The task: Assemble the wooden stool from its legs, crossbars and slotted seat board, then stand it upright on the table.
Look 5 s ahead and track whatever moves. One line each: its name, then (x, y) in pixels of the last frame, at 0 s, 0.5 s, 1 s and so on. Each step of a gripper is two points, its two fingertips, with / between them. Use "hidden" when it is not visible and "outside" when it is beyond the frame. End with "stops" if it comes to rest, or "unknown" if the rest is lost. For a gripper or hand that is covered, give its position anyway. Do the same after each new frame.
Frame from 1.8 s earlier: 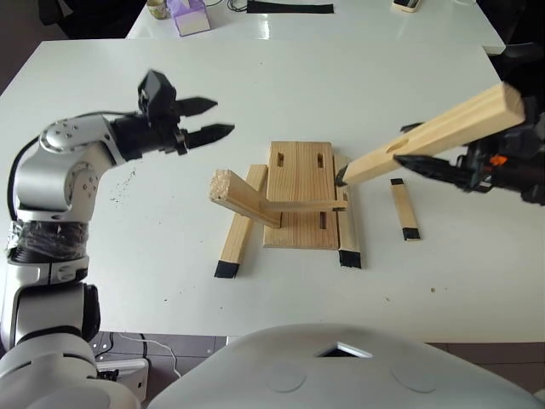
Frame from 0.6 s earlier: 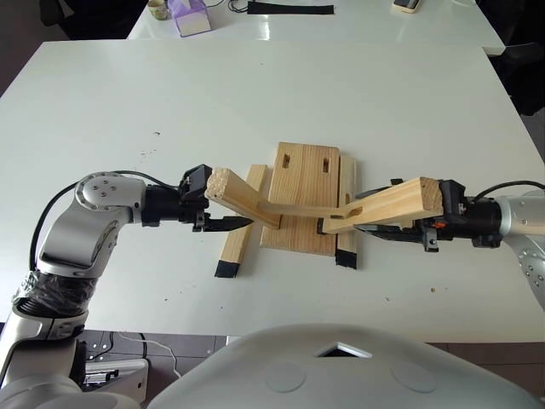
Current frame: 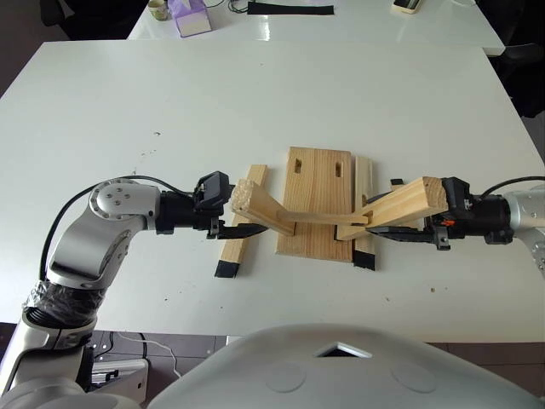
slotted wooden seat board: (317, 203) (315, 202) (313, 202) (311, 201) (308, 200) (302, 205) (299, 207) (295, 206) (299, 204) (304, 201) (307, 195)
wooden stool leg: (261, 207) (260, 206) (259, 205) (257, 204) (252, 202) (246, 214) (244, 219) (239, 221) (244, 217) (251, 211) (256, 200)
wooden stool leg: (394, 209) (391, 210) (388, 211) (383, 210) (377, 205) (373, 209) (370, 209) (365, 204) (368, 203) (374, 202) (376, 195)
wooden crossbar: (324, 218) (323, 217) (322, 216) (319, 214) (313, 210) (308, 217) (306, 219) (300, 218) (304, 216) (311, 214) (314, 206)
left gripper: (260, 198)/(269, 228) (267, 198)/(276, 229) (275, 199)/(282, 230) (274, 199)/(282, 230) (262, 199)/(271, 228) (260, 144)/(266, 164) (337, 173)/(328, 193) (337, 221)/(326, 238) (305, 221)/(301, 242) (265, 209)/(269, 236) (246, 196)/(255, 227)
right gripper: (366, 201)/(364, 229) (363, 202)/(362, 231) (360, 203)/(360, 232) (355, 202)/(357, 231) (349, 199)/(353, 227) (344, 203)/(348, 231) (341, 203)/(346, 230) (336, 201)/(341, 227) (340, 199)/(345, 226) (346, 198)/(350, 225) (349, 191)/(352, 217)

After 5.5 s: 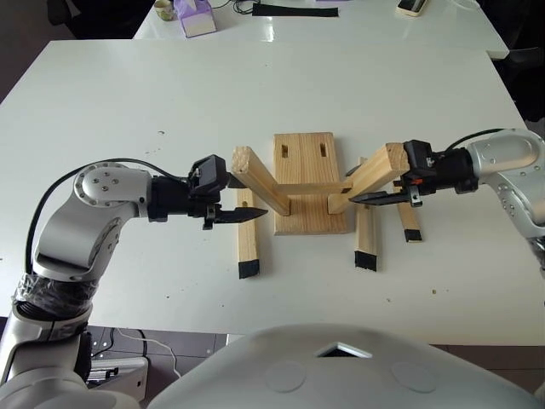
slotted wooden seat board: (307, 182) (308, 184) (308, 187) (308, 188) (308, 188) (308, 188) (308, 188) (308, 188) (308, 188) (308, 189) (304, 195)
wooden stool leg: (258, 180) (257, 180) (257, 180) (256, 180) (256, 180) (256, 180) (256, 180) (256, 180) (256, 180) (259, 183) (270, 200)
wooden stool leg: (370, 177) (370, 183) (369, 189) (369, 193) (369, 193) (369, 193) (369, 193) (369, 193) (369, 193) (370, 192) (377, 188)
wooden crossbar: (313, 188) (312, 191) (312, 194) (312, 196) (312, 196) (312, 196) (312, 196) (312, 196) (312, 196) (313, 197) (320, 202)
wooden leg with black-taped end: (247, 219) (246, 220) (246, 220) (245, 220) (245, 219) (236, 207) (241, 202) (236, 197) (226, 179) (219, 177) (219, 177)
wooden leg with black-taped end: (367, 214) (371, 218) (375, 221) (379, 224) (383, 226) (404, 222) (409, 221) stops
short crossbar with black-taped ends: (407, 210) (413, 214) (420, 217) (425, 219) (425, 219) (428, 222) stops
left gripper: (260, 182)/(268, 212) (262, 189)/(270, 220) (264, 196)/(271, 229) (265, 205)/(271, 238) (260, 220)/(264, 252) (239, 214)/(245, 244) (232, 198)/(239, 226) (248, 176)/(259, 200) (237, 159)/(249, 180) (232, 160)/(244, 184) (251, 167)/(264, 191)
right gripper: (345, 175)/(348, 199) (345, 178)/(347, 210) (345, 181)/(346, 221) (348, 188)/(348, 233) (362, 210)/(358, 253) (391, 212)/(385, 252) (392, 204)/(381, 245) (385, 198)/(369, 238) (382, 201)/(366, 240) (377, 208)/(365, 249) (368, 197)/(356, 238)

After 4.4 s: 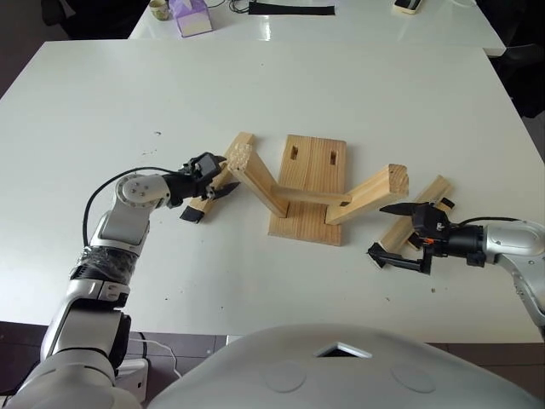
slotted wooden seat board: (308, 188) (305, 194) (302, 199) (299, 198) (296, 190) (291, 194) stops
wooden stool leg: (256, 180) (267, 197) (279, 213) (293, 217) (304, 205) (284, 211) (276, 213) (268, 215) (267, 216) (268, 215) (290, 210)
wooden stool leg: (369, 193) (375, 189) (382, 184) (383, 171) (377, 153) (372, 162) (369, 168) (366, 174) (365, 175) (366, 172) (365, 156)
wooden crossbar: (312, 196) (318, 201) (325, 206) (332, 200) (336, 184) (322, 193) (318, 197) (313, 201) (312, 202) (313, 201) (323, 189)
left gripper: (228, 158)/(240, 182) (247, 165)/(260, 190) (266, 172)/(281, 197) (279, 176)/(293, 202) (279, 155)/(292, 183) (265, 102)/(281, 131) (260, 126)/(274, 154) (256, 151)/(268, 178) (255, 168)/(266, 197) (262, 173)/(270, 203) (263, 155)/(273, 185)
right gripper: (379, 210)/(367, 251) (370, 199)/(358, 240) (361, 189)/(349, 228) (360, 174)/(346, 211) (367, 158)/(350, 191) (360, 173)/(346, 212) (349, 205)/(344, 251) (339, 237)/(343, 290) (332, 226)/(330, 276) (347, 188)/(335, 228) (358, 172)/(343, 209)

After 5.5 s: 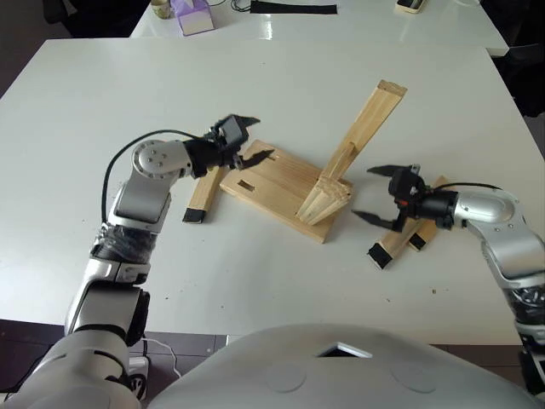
slotted wooden seat board: (286, 190) (289, 191) (293, 193) (316, 195) (330, 195) (333, 195) (336, 198) (336, 201) (322, 199) (298, 191) (297, 190)
wooden stool leg: (324, 201) (337, 199) (351, 198) (407, 170) (428, 152) (427, 141) (428, 138) (424, 132) (399, 121) (360, 108) (360, 108)
wooden stool leg: (364, 130) (365, 128) (366, 125) (370, 108) (367, 100) (357, 95) (353, 96) (343, 100) (316, 99) (278, 95) (278, 95)
wooden crossbar: (338, 170) (343, 167) (347, 165) (378, 150) (388, 139) (385, 131) (385, 130) (379, 128) (355, 123) (318, 114) (318, 114)
left gripper: (261, 121)/(275, 151) (252, 126)/(264, 154) (243, 131)/(253, 156) (254, 157)/(261, 184) (250, 154)/(260, 183) (263, 141)/(276, 166) (282, 148)/(293, 172) (293, 158)/(305, 184) (282, 155)/(294, 181) (261, 145)/(274, 173) (250, 159)/(261, 187)
right gripper: (366, 170)/(352, 210) (347, 196)/(341, 240) (329, 222)/(330, 269) (334, 211)/(333, 256) (357, 193)/(351, 237) (375, 185)/(362, 221) (390, 178)/(377, 210) (390, 174)/(377, 203) (371, 170)/(360, 200) (347, 160)/(336, 191) (350, 156)/(336, 187)

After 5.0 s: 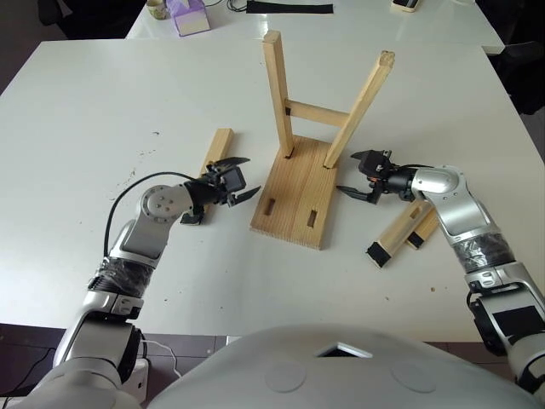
wooden stool leg: (360, 108) (342, 101) (341, 104) stops
wooden stool leg: (278, 95) (259, 107) stops
wooden crossbar: (318, 114) (301, 117) stops
wooden leg with black-taped end: (209, 176) (209, 176) (209, 176) (209, 176) (209, 186) (225, 205) (231, 210) stops
short crossbar with black-taped ends: (429, 222) (429, 222) (429, 222) (429, 222) (429, 222) (429, 222) (429, 222) (429, 222) (424, 219) (437, 212) (450, 205)
left gripper: (250, 159)/(261, 187) (261, 176)/(270, 204) (236, 164)/(252, 189) (203, 152)/(225, 175) (182, 174)/(208, 192) (203, 197)/(228, 215) (209, 200)/(233, 219) (225, 192)/(249, 213) (227, 198)/(250, 219) (225, 197)/(248, 218) (223, 196)/(246, 216)
right gripper: (350, 156)/(336, 187) (349, 150)/(336, 181) (383, 148)/(361, 177) (425, 141)/(390, 164) (476, 163)/(432, 175) (489, 191)/(443, 198) (462, 217)/(422, 223) (448, 235)/(409, 238) (427, 228)/(389, 238) (438, 223)/(399, 230) (448, 218)/(408, 222)

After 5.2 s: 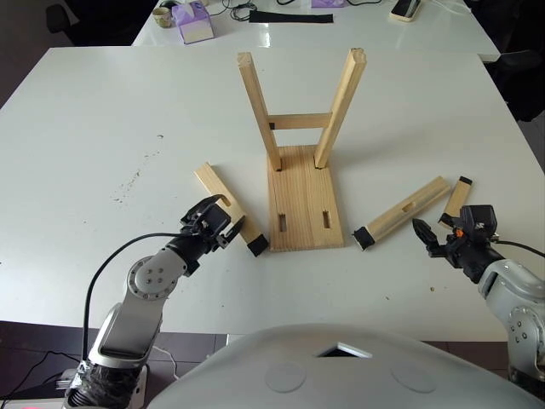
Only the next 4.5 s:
wooden leg with black-taped end: (232, 209) (232, 209) (232, 209) (232, 209) (232, 209) (231, 209) (238, 207) (242, 204) (238, 200) (238, 200)
short crossbar with black-taped ends: (456, 202) (456, 202) (456, 202) (457, 201) (476, 179) (508, 142) (513, 146) (489, 124) (428, 49) (345, 60)
left gripper: (222, 195)/(245, 216) (227, 191)/(249, 212) (229, 189)/(250, 211) (229, 189)/(250, 211) (238, 191)/(259, 214) (254, 194)/(273, 217) (246, 201)/(263, 226) (249, 177)/(266, 205) (279, 103)/(300, 138) (332, 49)/(349, 86)
right gripper: (452, 216)/(412, 219) (462, 213)/(423, 213) (464, 212)/(431, 209) (466, 216)/(443, 212) (485, 199)/(467, 195) (514, 166)/(497, 162) (518, 171)/(500, 166) (498, 155)/(483, 155) (451, 94)/(444, 108) (387, 107)/(384, 130)

